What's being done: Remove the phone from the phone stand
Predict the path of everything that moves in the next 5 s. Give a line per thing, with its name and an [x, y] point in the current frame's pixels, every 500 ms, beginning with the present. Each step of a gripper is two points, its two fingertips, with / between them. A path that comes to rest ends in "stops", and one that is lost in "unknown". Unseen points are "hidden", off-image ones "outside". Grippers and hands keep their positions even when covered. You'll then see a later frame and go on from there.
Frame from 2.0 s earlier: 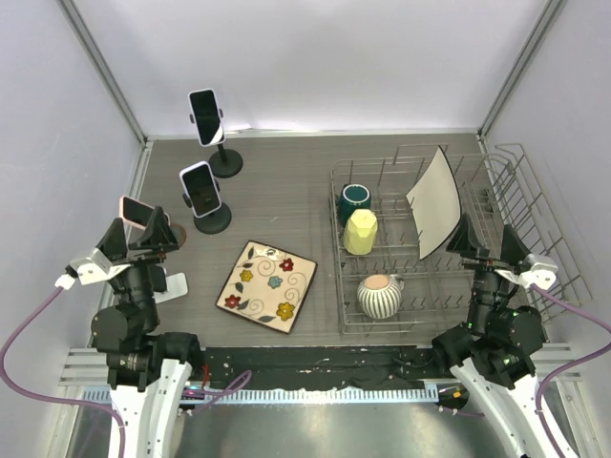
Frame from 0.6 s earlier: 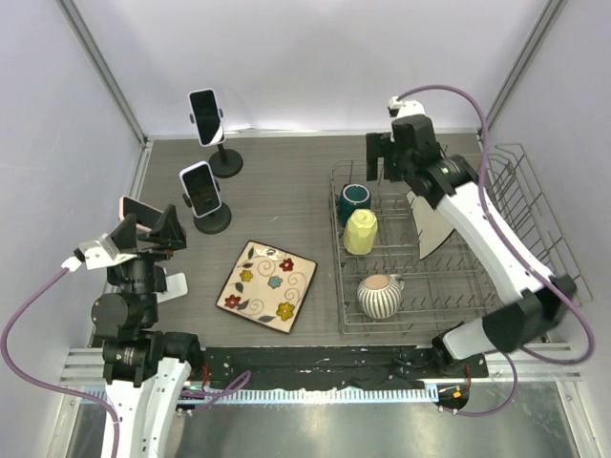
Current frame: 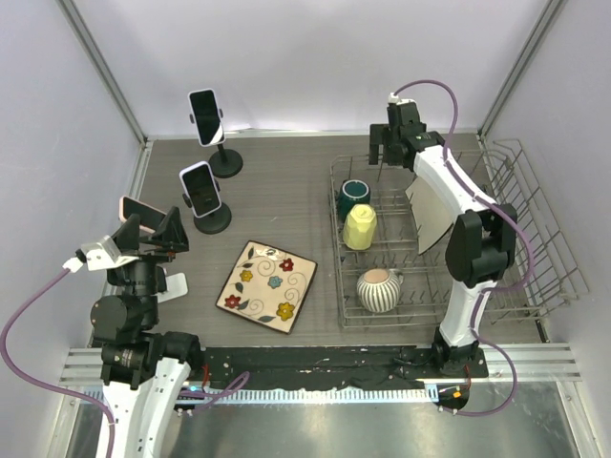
wire dish rack: [453, 238] [447, 221] [433, 196] [430, 192] [430, 192] [430, 192] [429, 181] [427, 165] [428, 162] [433, 157] [436, 156]
dark green mug: [353, 199] [351, 186] [351, 159] [351, 154] [351, 154] [351, 154] [352, 146] [353, 133] [354, 129] stops
yellow cup: [359, 227] [356, 212] [352, 183] [352, 177] [352, 177] [352, 177] [353, 168] [354, 154] [355, 149] stops
striped round mug: [379, 290] [371, 273] [360, 238] [358, 231] [358, 231] [358, 231] [359, 221] [358, 203] [361, 199] [367, 197] [370, 197]
white square plate: [433, 198] [429, 185] [423, 162] [422, 157] [422, 157] [422, 157] [422, 148] [421, 135] [421, 130] [423, 126] [424, 123]
robot's left gripper: [138, 213]/[175, 205] [139, 212]/[176, 205] [140, 212]/[178, 205] [140, 212]/[178, 206] [140, 213]/[178, 206] [143, 212]/[181, 206] [144, 212]/[182, 206] [146, 212]/[184, 206] [149, 212]/[187, 207] [150, 212]/[188, 207] [158, 211]/[194, 207]
robot's right gripper: [376, 159]/[408, 158] [376, 149]/[406, 145] [375, 120]/[404, 114] [360, 109]/[397, 102] [400, 227]/[437, 229] [404, 269]/[439, 278] [419, 254]/[452, 269] [442, 233]/[471, 254] [465, 231]/[486, 259] [475, 221]/[495, 249] [486, 212]/[505, 242]

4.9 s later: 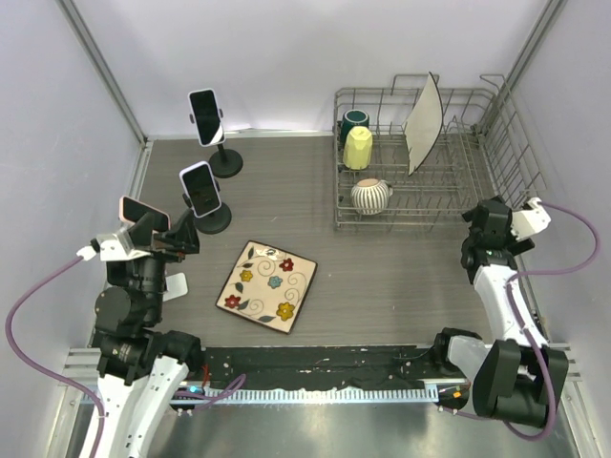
floral square plate: [266, 286] [266, 286] [266, 286] [266, 286] [266, 286] [266, 286] [266, 286] [266, 286] [269, 273] [275, 223] [272, 209]
robot's left gripper: [154, 211]/[191, 207] [200, 230]/[232, 222] [199, 250]/[233, 244] [152, 232]/[191, 226] [147, 236]/[185, 227] [147, 235]/[186, 227] [160, 231]/[199, 226] [154, 233]/[193, 226] stops
robot's right gripper: [483, 215]/[502, 244] [471, 183]/[495, 208] [368, 209]/[398, 202] [278, 282]/[297, 254] [263, 321]/[277, 290] [274, 309]/[290, 280] [281, 311]/[298, 282] [258, 335]/[269, 303] [269, 313]/[282, 283] [293, 252]/[312, 229] [263, 251]/[282, 229]

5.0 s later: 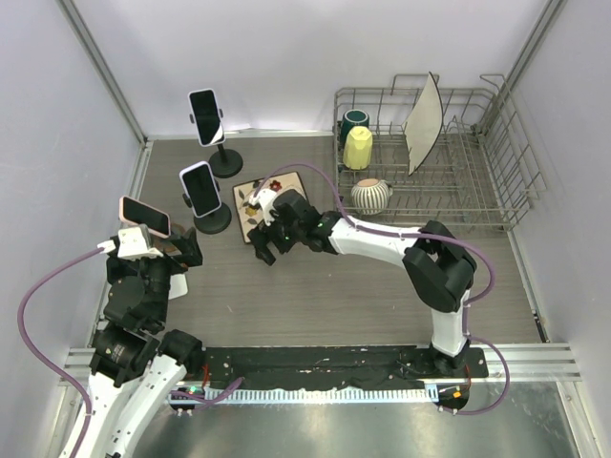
floral square plate: [272, 208] [273, 208] [271, 196] [279, 164] stops
phone in lavender case: [200, 189] [200, 189] [200, 189] [200, 189] [200, 189] [200, 189] hidden hidden hidden hidden [223, 192]
black phone stand: [208, 207] [208, 207] [208, 207] [208, 207] [208, 207] [208, 207] [208, 207] [208, 207] [209, 207] [210, 206] [233, 210]
robot's left gripper: [153, 233]/[192, 226] [151, 233]/[191, 227] [151, 233]/[190, 227] [151, 233]/[190, 227] [149, 233]/[187, 224] [164, 199]/[204, 188] [171, 178]/[208, 166] [177, 173]/[211, 161] [176, 179]/[208, 166] [181, 183]/[209, 171] [201, 180]/[230, 175]
robot's right gripper: [259, 255]/[278, 233] [234, 275]/[251, 258] [240, 243]/[261, 231] [270, 199]/[295, 193] [254, 190]/[277, 178] [308, 201]/[338, 187] [352, 219]/[386, 210] stops

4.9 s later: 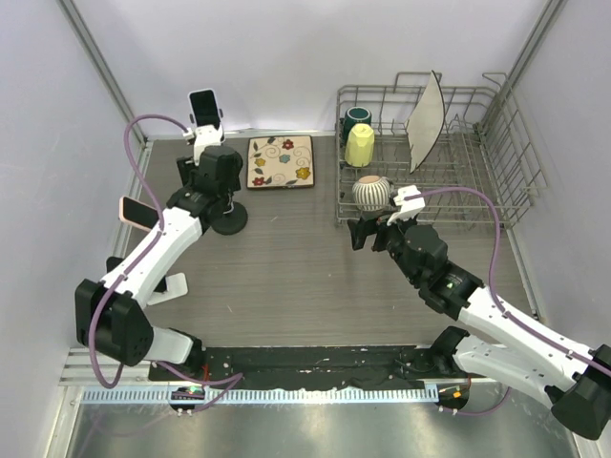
phone in lavender case: [216, 189] [274, 212] [290, 241] [296, 252] [298, 261] [299, 266] [300, 266] [308, 252] [314, 241] stops
black phone stand: [224, 207] [292, 235] [304, 263] [307, 273] [310, 285] [310, 290] [312, 295] [320, 284] [321, 275] stops
robot's left gripper: [196, 181]/[225, 174] [262, 188]/[286, 198] [291, 222]/[302, 246] [298, 232]/[305, 260] [304, 242]/[307, 271] [306, 246]/[307, 274] [307, 246]/[308, 274] [301, 216]/[311, 252] [299, 204]/[321, 234] [302, 213]/[325, 235] [306, 218]/[326, 234]
robot's right gripper: [350, 220]/[383, 211] [341, 230]/[370, 215] [327, 266]/[346, 238] [312, 274]/[325, 247] [307, 281]/[314, 254] [305, 290]/[307, 267] [304, 286]/[305, 275] [314, 271]/[318, 261] [314, 260]/[321, 252] stops

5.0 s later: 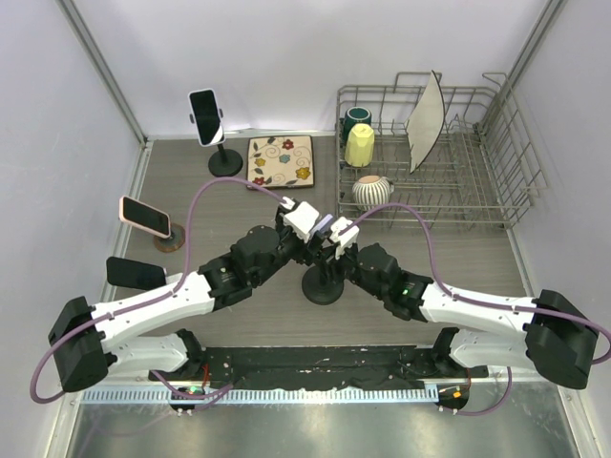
phone in lavender case: [316, 238] [316, 238] [315, 239] [312, 240] [308, 240] [302, 242] [297, 243] [291, 242] [297, 243] [304, 241] [306, 240]
black phone stand: [322, 272] [321, 272] [320, 272] [318, 273] [316, 276] [316, 279] [313, 281] [309, 281] stops
robot's left gripper: [306, 218]/[326, 234] [311, 222]/[321, 230] [316, 227]/[320, 230] [313, 229]/[316, 233] [309, 229]/[312, 233] [302, 230]/[305, 233] [296, 230]/[299, 233] [289, 228]/[292, 231] [297, 232]/[300, 235] [306, 231]/[310, 234] [308, 232]/[312, 235]
robot's right gripper: [314, 257]/[322, 249] [312, 257]/[320, 249] [311, 258]/[319, 250] [308, 264]/[315, 255] [306, 266]/[313, 257] [303, 270]/[309, 260] [300, 271]/[306, 261] [296, 270]/[301, 260] [299, 269]/[305, 260] [305, 276]/[317, 261] [303, 275]/[320, 256]

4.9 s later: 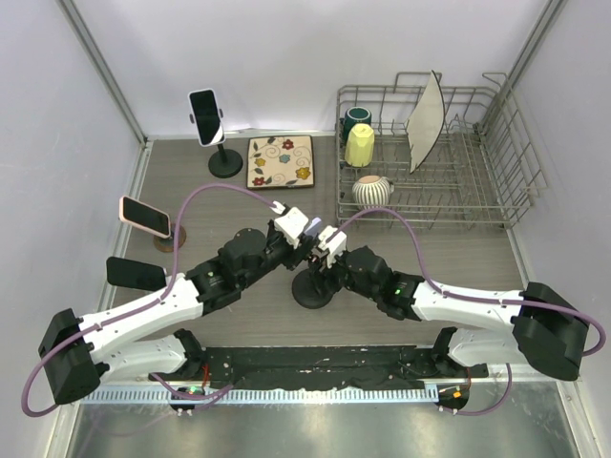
phone in lavender case: [305, 240] [306, 240] [307, 241] [301, 244] [289, 232] [274, 216] [265, 211] [261, 209] [262, 210] [256, 213] [261, 217]
black phone stand: [311, 277] [312, 276] [313, 276] [315, 278] [317, 280] [327, 275] [357, 259] [382, 247] [389, 244] stops
robot's left gripper: [308, 232]/[312, 235] [309, 232]/[313, 236] [309, 232]/[313, 236] [309, 232]/[312, 236] [286, 212]/[289, 216] [280, 207]/[283, 211] [267, 199]/[271, 201] [264, 198]/[268, 200] [265, 197]/[269, 198] [254, 199]/[258, 199] [254, 204]/[258, 202]
robot's right gripper: [304, 277]/[321, 259] [297, 265]/[312, 249] [300, 264]/[307, 255] [303, 269]/[309, 260] [304, 272]/[309, 262] [316, 262]/[324, 254] [351, 240]/[361, 236] [392, 223]/[404, 224] [388, 219]/[417, 222] [361, 212]/[392, 206] [298, 243]/[322, 221]

